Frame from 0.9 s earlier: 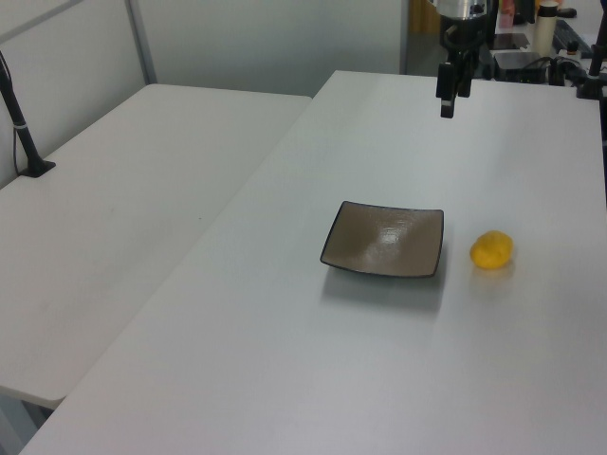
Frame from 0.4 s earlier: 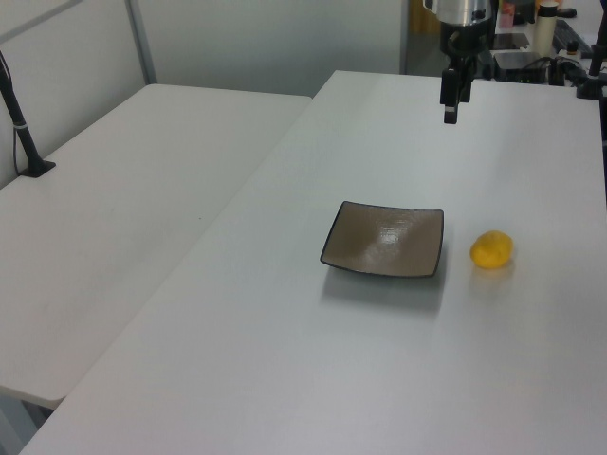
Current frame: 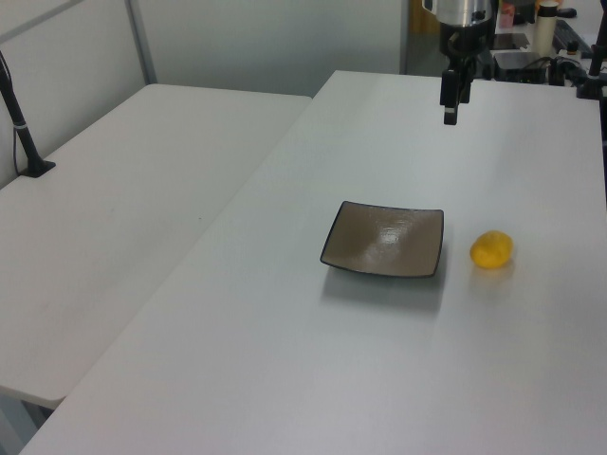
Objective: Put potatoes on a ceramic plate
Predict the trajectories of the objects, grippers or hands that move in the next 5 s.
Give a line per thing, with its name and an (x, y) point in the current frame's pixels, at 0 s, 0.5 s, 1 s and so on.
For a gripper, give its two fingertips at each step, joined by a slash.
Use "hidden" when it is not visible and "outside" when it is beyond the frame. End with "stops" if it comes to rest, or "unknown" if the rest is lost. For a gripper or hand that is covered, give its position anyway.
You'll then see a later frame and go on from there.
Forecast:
gripper: (463, 104)/(451, 125) (457, 117)/(456, 138) (454, 140)/(479, 158) (467, 169)/(499, 184) (473, 209)/(508, 225) (473, 225)/(508, 241) (491, 222)/(526, 234) (488, 220)/(525, 233) (480, 233)/(516, 246) (473, 239)/(508, 256) (478, 246)/(505, 258)

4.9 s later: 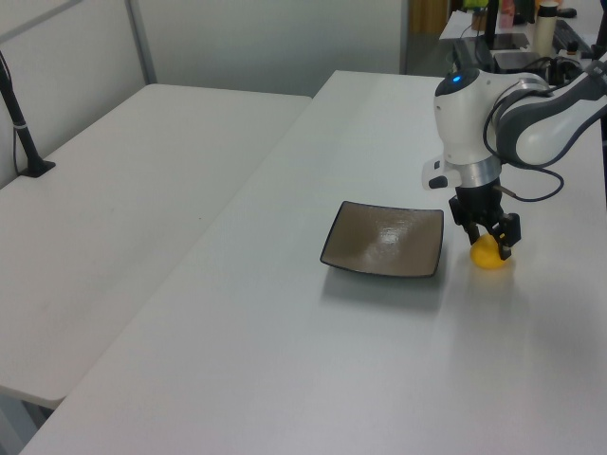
yellow potato: (490, 250) (490, 246) (478, 226) (438, 205) (407, 204) (367, 235) (370, 235) (386, 235) (387, 236) stops
gripper: (478, 245)/(505, 258) (479, 245)/(504, 258) (472, 216)/(491, 233) (437, 190)/(441, 208) (409, 198)/(399, 213) (410, 198)/(396, 217) (420, 195)/(406, 215) (446, 168)/(434, 192) (453, 132)/(440, 156) (461, 106)/(448, 127) (460, 104)/(447, 123)

